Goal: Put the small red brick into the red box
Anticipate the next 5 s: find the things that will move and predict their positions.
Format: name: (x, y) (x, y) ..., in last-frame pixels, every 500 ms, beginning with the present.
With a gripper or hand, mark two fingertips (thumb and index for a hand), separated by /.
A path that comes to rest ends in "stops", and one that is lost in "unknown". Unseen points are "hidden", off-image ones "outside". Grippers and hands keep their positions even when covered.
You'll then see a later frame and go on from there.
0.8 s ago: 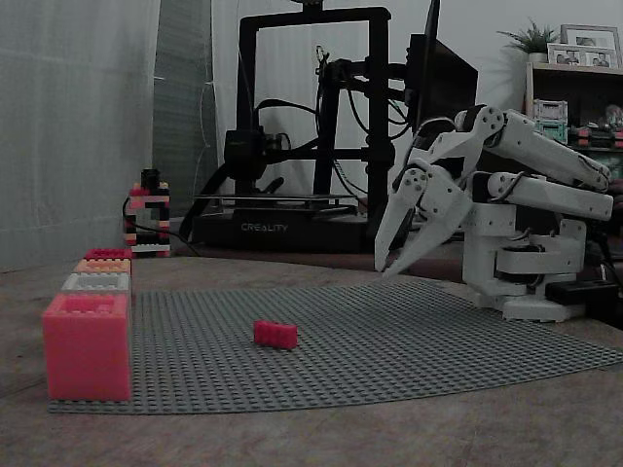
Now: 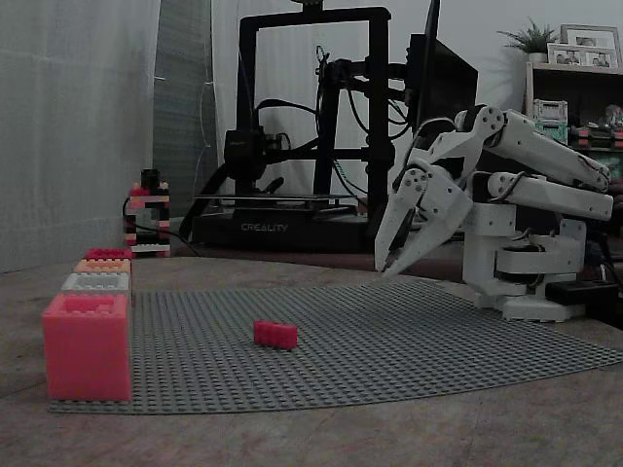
small red brick: (275, 335) (275, 335) (275, 335) (275, 335) (275, 335) (275, 335) (275, 335) (280, 334) (266, 319) (142, 150) (123, 185)
human hand: outside outside (595, 143)/(589, 153) (590, 142)/(585, 152) (584, 141)/(579, 151) (582, 141)/(577, 151) (581, 141)/(576, 151) (580, 141)/(575, 151) (581, 141)/(577, 151) (573, 144)/(570, 154) (563, 148)/(560, 158)
gripper: (382, 274)/(382, 274) (376, 276)/(376, 275) (314, 211)/(310, 208) (320, 265)/(304, 267) (305, 302)/(282, 308) (291, 315)/(264, 319) (287, 333)/(261, 337) (284, 338)/(271, 341) (271, 328)/(265, 328) (142, 166)/(136, 160) (124, 187)/(120, 182)

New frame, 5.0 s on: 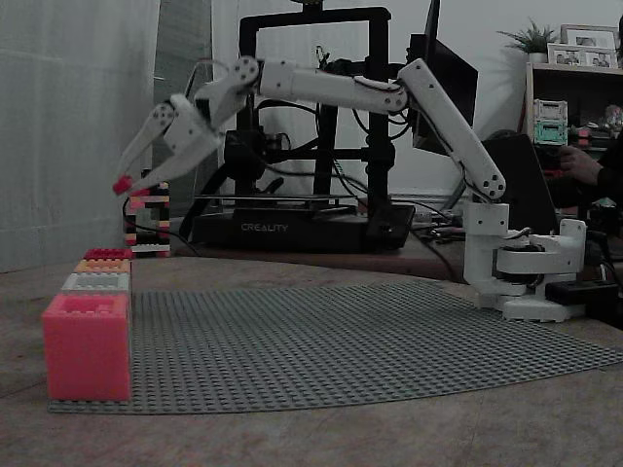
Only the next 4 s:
small red brick: (123, 185) (123, 231) (115, 238) hidden hidden hidden hidden hidden hidden
human hand: (563, 148)/(560, 158) (560, 150)/(557, 160) (557, 152)/(555, 161) (562, 148)/(559, 157) (573, 139)/(570, 149) (608, 156)/(604, 164) outside outside outside
gripper: (124, 187)/(120, 182) (124, 232)/(120, 228) (117, 244)/(113, 239) (116, 248)/(106, 237) (130, 210)/(130, 210) (269, 236)/(269, 236) (370, 276)/(370, 276) (386, 280)/(385, 280) (384, 276)/(383, 276)

